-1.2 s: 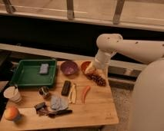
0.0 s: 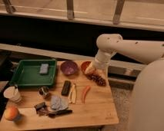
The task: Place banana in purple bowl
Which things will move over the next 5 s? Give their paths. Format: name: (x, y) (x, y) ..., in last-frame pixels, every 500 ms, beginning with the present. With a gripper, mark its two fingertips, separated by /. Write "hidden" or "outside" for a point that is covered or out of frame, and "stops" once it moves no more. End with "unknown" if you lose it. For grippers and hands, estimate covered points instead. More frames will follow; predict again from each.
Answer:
yellow banana: (73, 94) (73, 94) (73, 94) (73, 94) (73, 94) (73, 94) (73, 94) (73, 94) (73, 94) (72, 94) (71, 90)
robot's right gripper: (88, 73)/(106, 77) (88, 73)/(106, 77) (85, 75)/(103, 79) (79, 78)/(95, 82) (77, 78)/(94, 82) (72, 80)/(89, 82) (65, 85)/(82, 85) (64, 88)/(80, 89) (63, 91)/(79, 92) (66, 93)/(74, 94) (70, 91)/(71, 91)

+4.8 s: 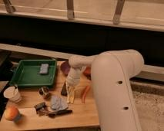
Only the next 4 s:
yellow banana: (71, 94) (72, 84) (72, 74) (66, 65) (66, 64) (66, 62) (65, 64) (61, 64) (62, 61)
robot's right gripper: (69, 92)/(71, 93) (72, 87)/(73, 87) (72, 75)/(73, 75) (67, 65)/(68, 65) (67, 64)/(68, 65) (66, 61)/(67, 61) (65, 64)/(67, 65) (58, 62)/(67, 65) (57, 56)/(70, 60)

